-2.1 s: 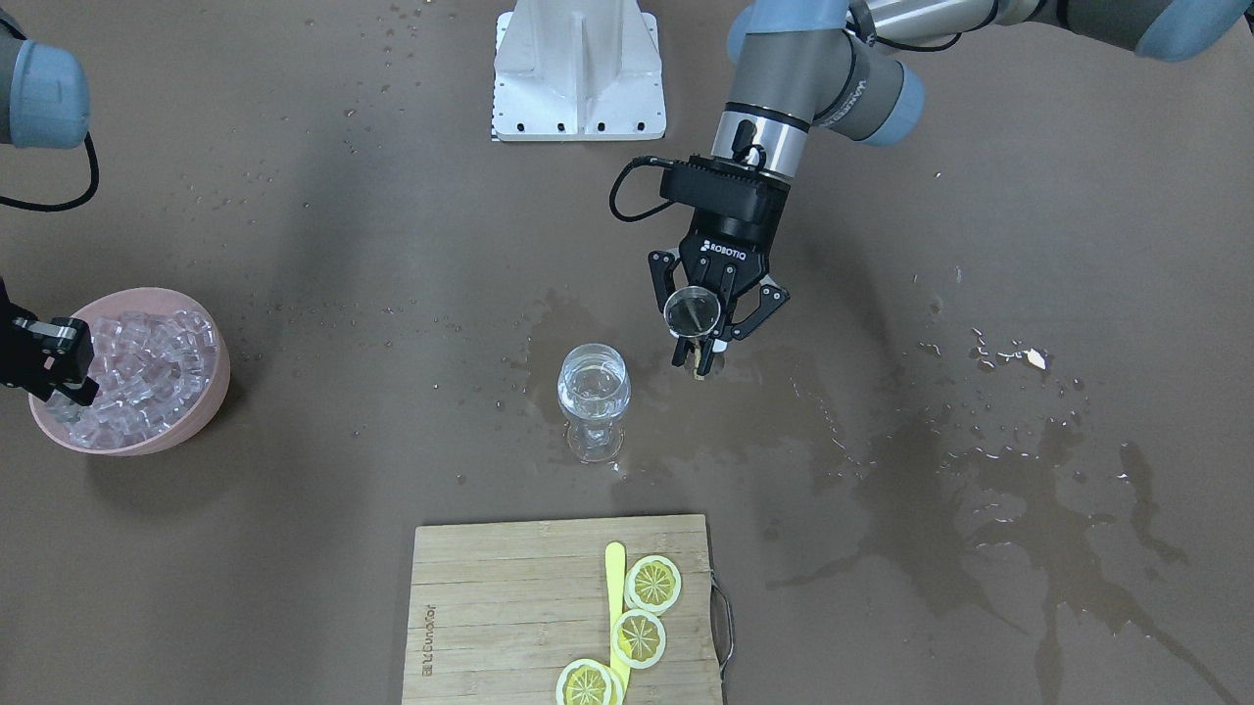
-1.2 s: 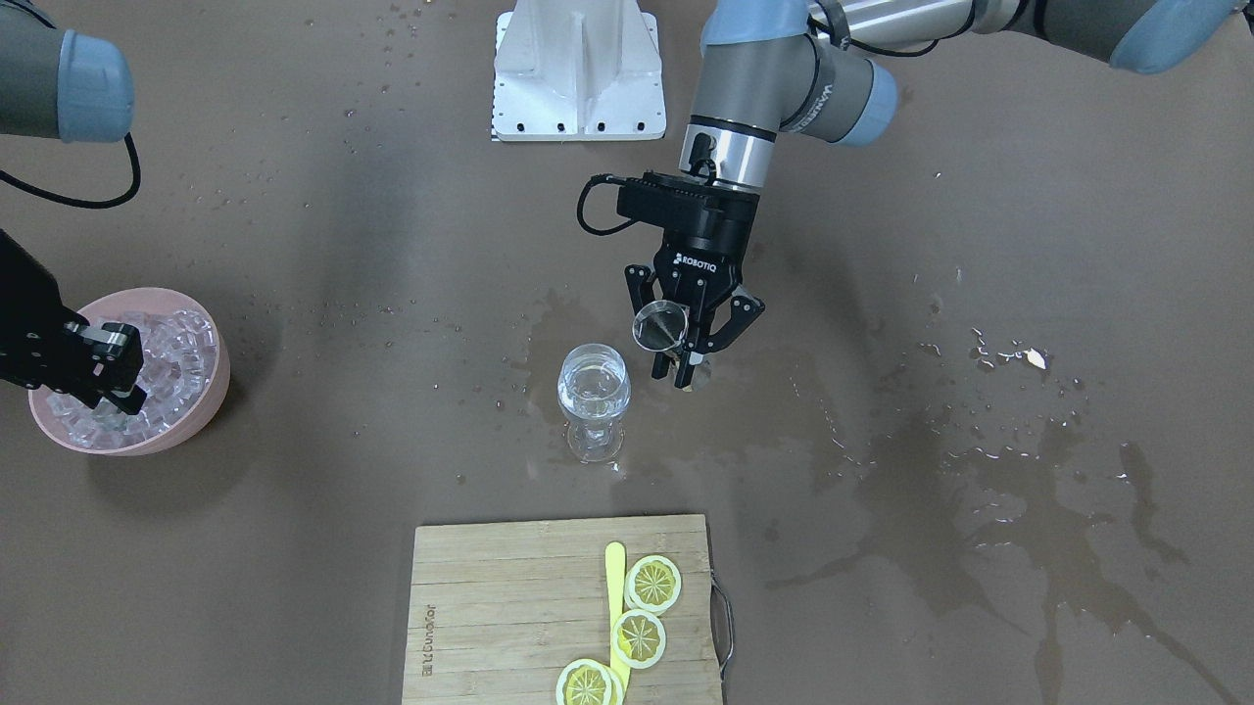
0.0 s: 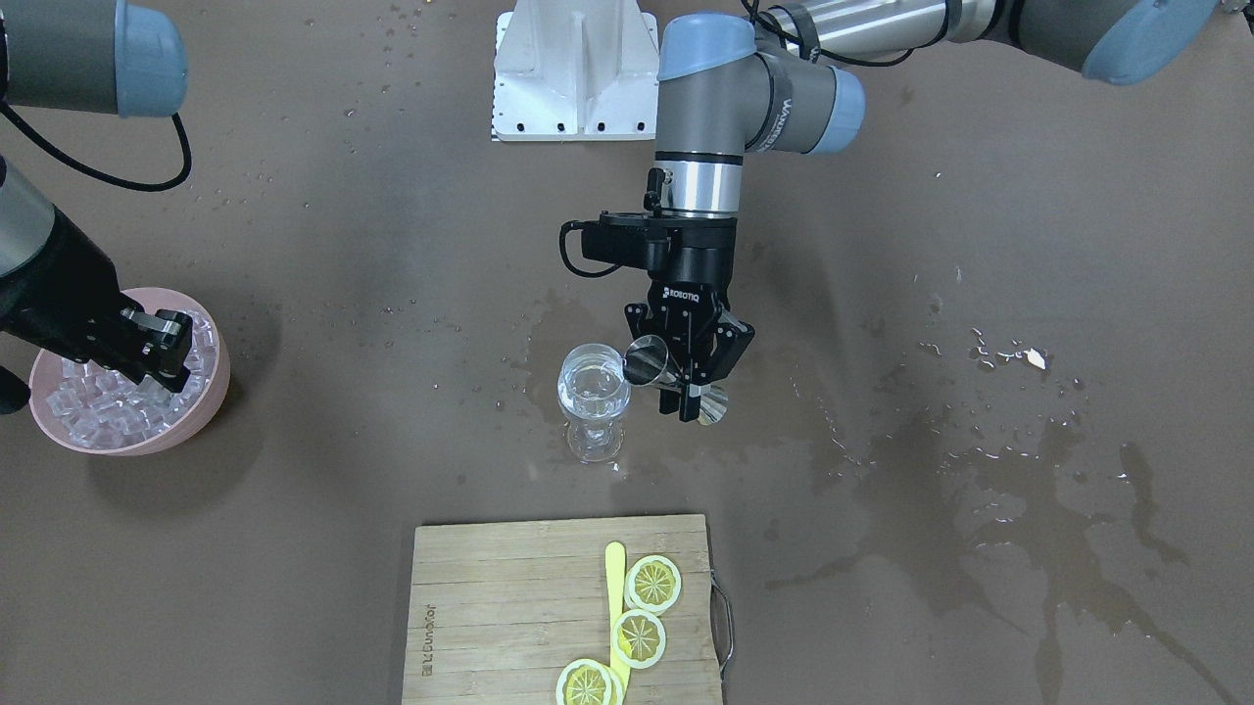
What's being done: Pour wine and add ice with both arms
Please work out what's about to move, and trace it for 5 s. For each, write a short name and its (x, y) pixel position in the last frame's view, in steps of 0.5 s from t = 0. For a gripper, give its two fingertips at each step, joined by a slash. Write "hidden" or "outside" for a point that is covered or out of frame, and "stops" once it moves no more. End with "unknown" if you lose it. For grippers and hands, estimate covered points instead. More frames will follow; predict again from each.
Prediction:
clear ice cube: (153, 390) (153, 390) (153, 390) (157, 386) (164, 380) (163, 378) (161, 377) (168, 374) (176, 371) (184, 368) (192, 367)
robot's right gripper: (189, 384)/(164, 382) (172, 387)/(146, 383) (176, 390)/(150, 386) (193, 381)/(167, 377) (200, 375)/(174, 371) (195, 374)/(170, 370) (189, 375)/(164, 371) (191, 375)/(166, 371) (211, 367)/(185, 364) stops

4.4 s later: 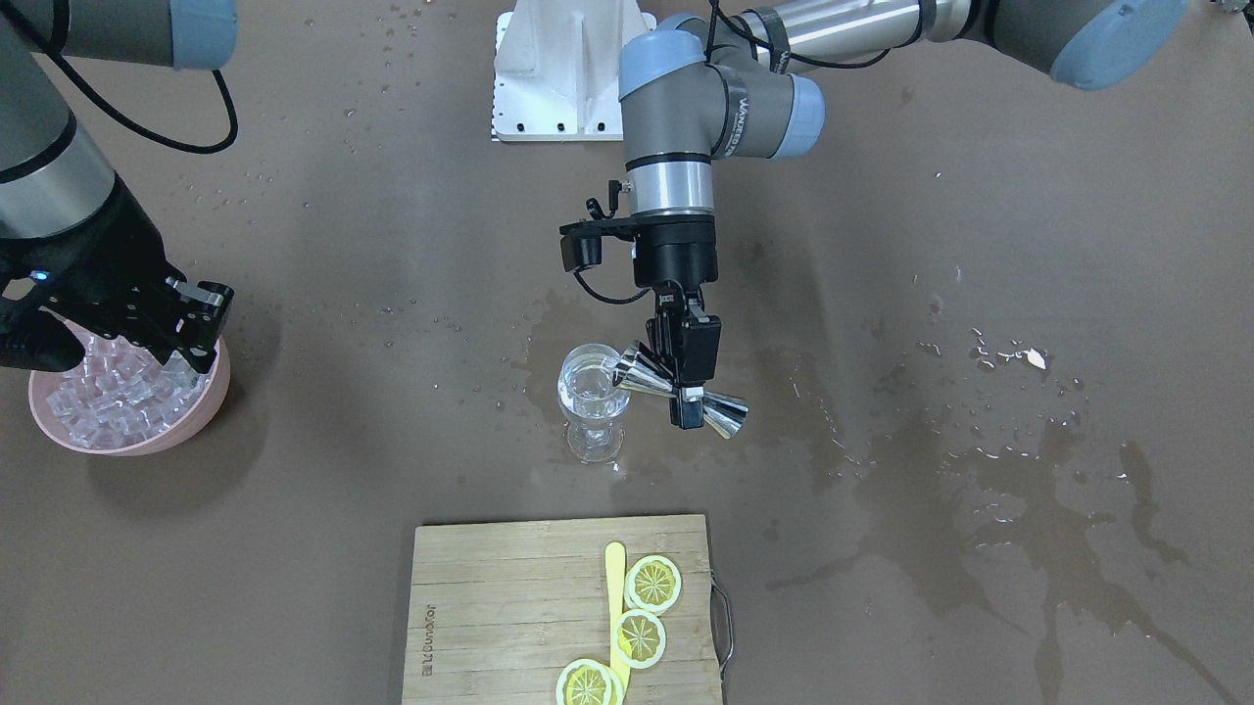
steel jigger: (680, 392) (675, 390) (670, 387) (667, 386) (668, 386) (670, 386) (660, 379) (696, 399) (798, 445) (915, 451) (1013, 444)
clear ice cube: (182, 368) (190, 367) (198, 367) (213, 363) (248, 351) (284, 339) (321, 326) (353, 311) (380, 300) (436, 319) (499, 340)
robot's left gripper: (691, 428)/(684, 425) (687, 425)/(682, 422) (674, 418)/(671, 416) (675, 421)/(675, 419) (677, 419)/(679, 418) (679, 419)/(682, 418) (670, 415)/(670, 415) (675, 437)/(667, 434) (795, 493)/(778, 485) (937, 502)/(915, 494) (1025, 478)/(1003, 470)
robot's right gripper: (215, 364)/(189, 362) (218, 364)/(193, 362) (223, 362)/(198, 360) (239, 358)/(214, 357) (285, 346)/(260, 345) (313, 331)/(288, 330) (347, 317)/(322, 315) (380, 299)/(355, 297) (404, 288)/(379, 287) (438, 304)/(413, 303) (528, 317)/(504, 319)

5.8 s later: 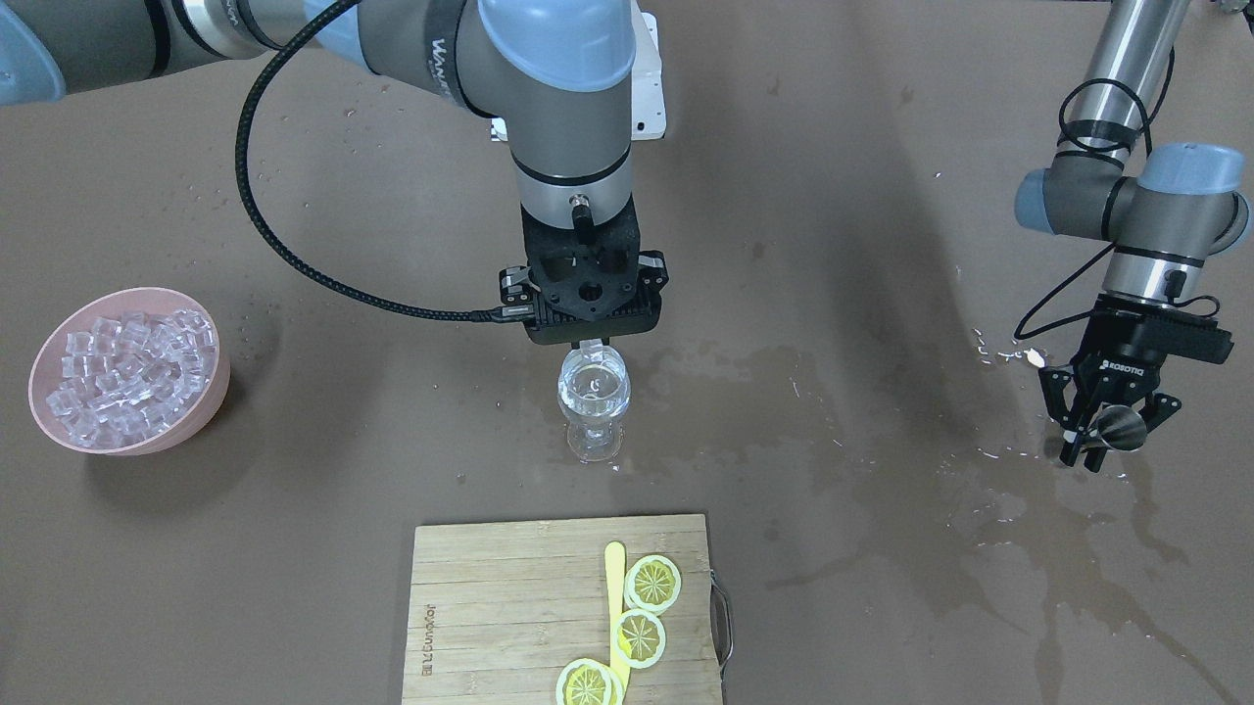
steel jigger: (1107, 433) (1116, 440) (1123, 447) (1105, 452) (1088, 457) (1072, 462) (1062, 467) stops
clear ice cube: (592, 351) hidden hidden hidden hidden (594, 386) stops
robot's left gripper: (1088, 471)/(1067, 466) (1114, 477)/(1094, 472) (1117, 482)/(1096, 479) (1083, 485)/(1064, 482) (1069, 490)/(1049, 486) (1064, 493)/(1045, 490) (1069, 498)/(1036, 491) (1068, 501)/(1029, 493) (1086, 500)/(1008, 484) (1097, 492)/(1018, 477) (1128, 458)/(1050, 440)
robot's right gripper: (600, 329)/(578, 333) (599, 344)/(577, 347) (597, 361)/(575, 364) (602, 358)/(581, 362) (612, 353)/(575, 358) (615, 348)/(538, 358) (425, 367)/(330, 379) (115, 413)/(3, 428) outside outside outside

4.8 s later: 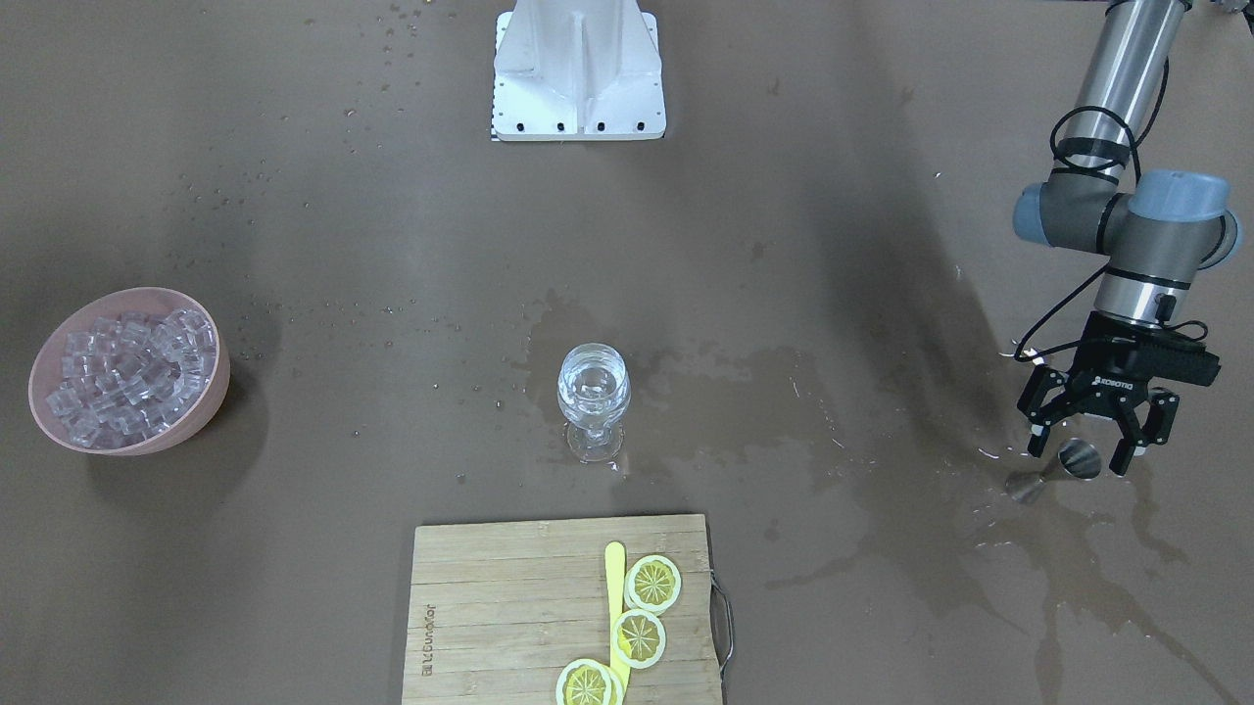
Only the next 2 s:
robot's left gripper: (1113, 474)/(1035, 458) (1163, 425)/(1084, 407) (1252, 372)/(1175, 356) outside outside

